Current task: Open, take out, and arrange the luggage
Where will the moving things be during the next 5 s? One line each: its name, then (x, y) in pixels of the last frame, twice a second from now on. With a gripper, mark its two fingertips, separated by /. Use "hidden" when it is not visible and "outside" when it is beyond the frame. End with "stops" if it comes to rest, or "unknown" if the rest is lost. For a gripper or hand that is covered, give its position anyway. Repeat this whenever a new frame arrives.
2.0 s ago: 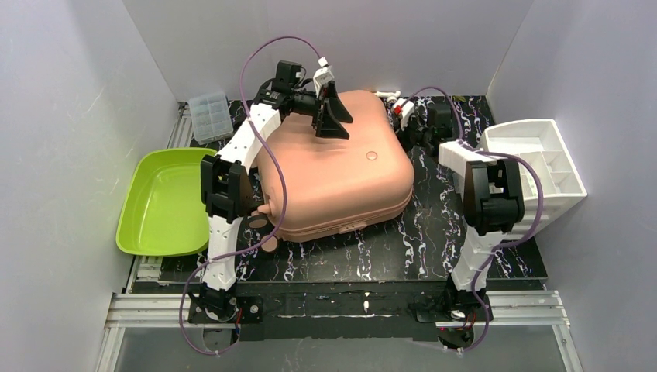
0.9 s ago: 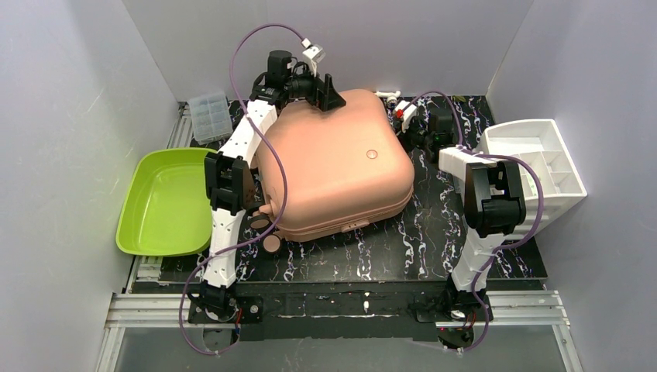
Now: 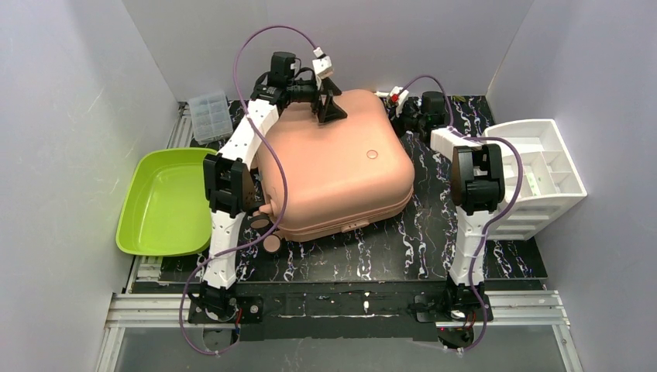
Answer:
pink hard-shell suitcase: (334, 168) (334, 168) (332, 168) (331, 169) (323, 178) (312, 197) stops
robot's left gripper: (343, 101)/(349, 121) (364, 131)/(362, 148) (311, 98)/(328, 109) (322, 97)/(336, 107) (338, 111)/(343, 123) (357, 138)/(356, 154) (358, 139)/(361, 153) (279, 123)/(297, 136) (255, 151)/(274, 160) stops
robot's right gripper: (382, 123)/(382, 123) (383, 125)/(383, 125) (387, 134)/(398, 120) (389, 149)/(400, 138) (386, 193)/(391, 179) (395, 212)/(398, 193) (401, 206)/(408, 185) (394, 213)/(400, 194) (398, 203)/(398, 203) (404, 195)/(404, 195) (400, 176)/(400, 176)

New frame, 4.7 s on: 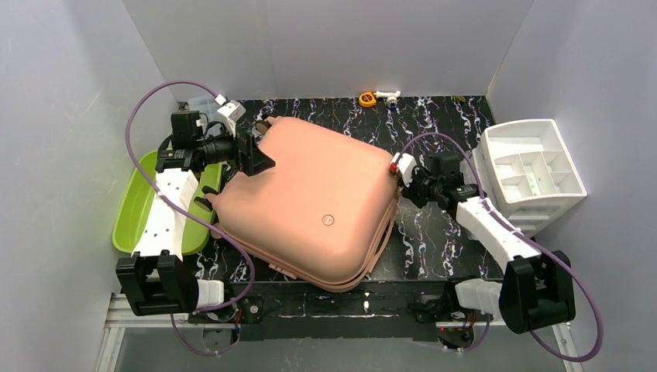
robot's left gripper: (258, 151)/(276, 163) (255, 149)/(273, 162) (252, 128)/(272, 129) (248, 121)/(271, 115) (261, 116)/(285, 113) (269, 110)/(291, 112) (271, 108)/(293, 112) (304, 122)/(322, 127) (300, 122)/(319, 126) (233, 130)/(259, 148) (228, 178)/(250, 191)
robot's right gripper: (404, 193)/(404, 193) (400, 175)/(400, 175) (400, 175)/(400, 175) (400, 174)/(400, 174) (397, 167)/(397, 167) (388, 158)/(388, 158) (380, 154)/(380, 154) (362, 150)/(362, 149) (377, 131)/(391, 107) (397, 164)/(408, 129) (398, 223)/(402, 192)

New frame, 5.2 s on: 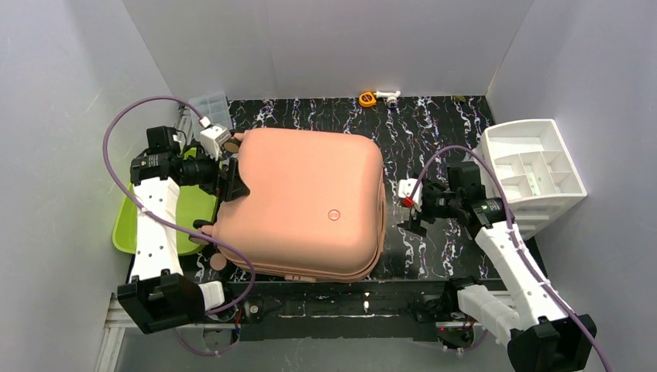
pink hard-shell suitcase: (304, 203) (307, 201) (309, 199) (312, 197) (329, 187) (339, 182) (339, 182) (339, 182) (339, 182) (342, 176) (344, 164)
robot's left gripper: (228, 178)/(249, 190) (227, 178)/(248, 188) (229, 181)/(249, 190) (233, 179)/(253, 187) (246, 169)/(267, 180) (268, 157)/(288, 168) (254, 148)/(273, 169) (255, 205)/(257, 238) (266, 211)/(267, 241) (267, 217)/(267, 222) (271, 161)/(274, 168)
robot's right gripper: (397, 223)/(401, 192) (385, 208)/(397, 183) (377, 214)/(389, 196) (378, 203)/(383, 199) (387, 186)/(392, 182) (407, 172)/(415, 167) (408, 150)/(426, 135) (407, 167)/(426, 147) (408, 169)/(427, 148) (411, 155)/(430, 126) (404, 196)/(407, 157)

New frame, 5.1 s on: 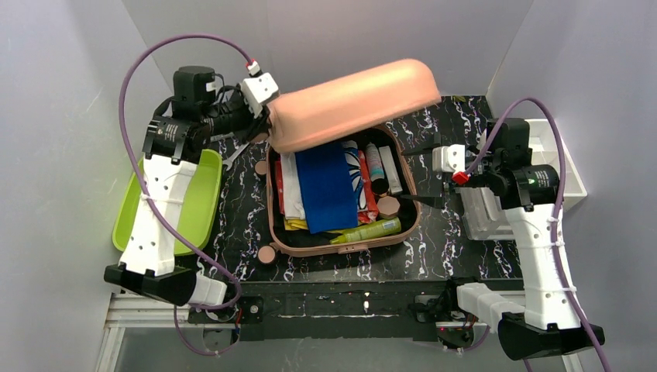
pink hard-shell suitcase: (344, 162) (344, 143) (340, 137) (336, 134) stops
robot's left gripper: (267, 116)/(271, 123) (228, 40)/(261, 63) (225, 41)/(259, 59) (210, 52)/(242, 64) (210, 82)/(242, 92) (234, 146)/(263, 158) (249, 167)/(274, 181) (251, 173)/(271, 185) (257, 177)/(271, 186) (268, 183)/(271, 185) (273, 181)/(277, 183)
robot's right gripper: (400, 193)/(401, 153) (392, 173)/(406, 148) (394, 139)/(414, 123) (394, 139)/(414, 125) (393, 169)/(411, 156) (395, 169)/(410, 159) (398, 169)/(407, 162) (399, 172)/(405, 167) (400, 172)/(405, 167) (401, 173)/(406, 169) (405, 180)/(410, 176)

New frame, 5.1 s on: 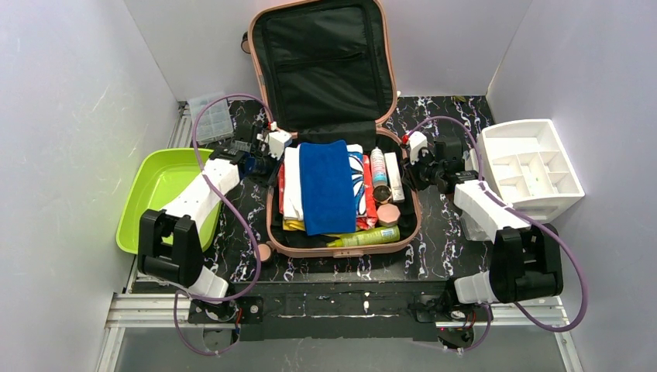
lime green plastic tub: (170, 201) (170, 201) (170, 201) (170, 201) (170, 201) (171, 201) (173, 197) (190, 195) (217, 200) stops
robot's left gripper: (273, 181)/(276, 184) (277, 180)/(281, 183) (281, 180)/(285, 182) (242, 150)/(268, 170) (204, 185)/(231, 199) (211, 198)/(227, 205) (216, 201)/(218, 202) (222, 204)/(224, 206) (227, 238)/(228, 240) (220, 238)/(220, 241) (211, 234)/(211, 237)
robot's right gripper: (405, 179)/(410, 175) (410, 181)/(416, 177) (415, 180)/(420, 177) (417, 181)/(429, 172) (420, 177)/(434, 166) (419, 179)/(438, 164) (421, 178)/(445, 160) (422, 177)/(447, 159) (425, 176)/(450, 159) stops

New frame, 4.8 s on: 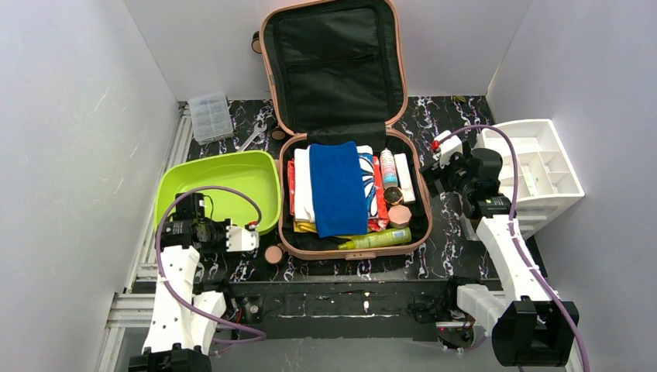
lime green plastic tub: (219, 197) (213, 192) (213, 199) (215, 204) (217, 209) stops
robot's left gripper: (218, 237)/(218, 240) (210, 233)/(210, 235) (209, 235)/(209, 238) (215, 234)/(214, 256) (222, 181)/(230, 216) (282, 151)/(294, 177) (310, 147)/(328, 163) (307, 146)/(326, 161) (308, 144)/(327, 158) (314, 131)/(332, 148) (322, 122)/(334, 141)
robot's right gripper: (426, 176)/(452, 159) (427, 176)/(453, 159) (428, 176)/(454, 160) (429, 176)/(456, 160) (422, 178)/(447, 161) (394, 178)/(407, 157) (362, 149)/(373, 135) (346, 147)/(356, 140) (346, 151)/(352, 146) (348, 150)/(348, 150) (348, 145)/(348, 145)

